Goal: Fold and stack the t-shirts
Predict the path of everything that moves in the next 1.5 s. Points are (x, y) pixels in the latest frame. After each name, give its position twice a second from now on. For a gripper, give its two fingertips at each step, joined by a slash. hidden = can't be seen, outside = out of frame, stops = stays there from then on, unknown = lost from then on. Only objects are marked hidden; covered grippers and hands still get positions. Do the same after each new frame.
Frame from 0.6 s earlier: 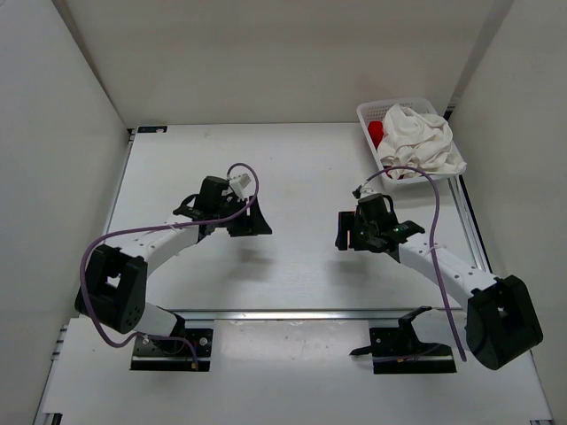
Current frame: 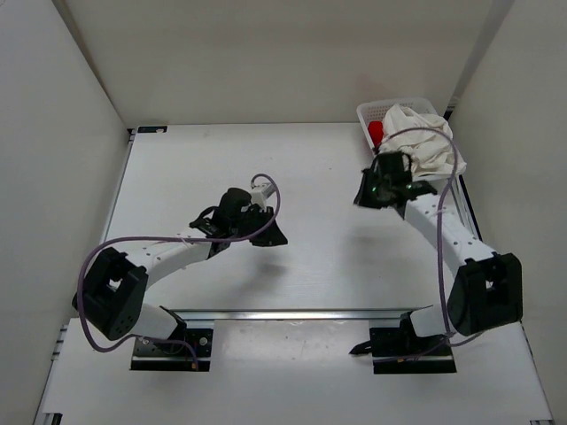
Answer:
robot's left gripper: (287, 241)/(287, 241) (286, 254)/(291, 254) stops
robot's right gripper: (357, 200)/(360, 201) (415, 147)/(427, 153) (398, 151)/(410, 156) (401, 144)/(404, 145)

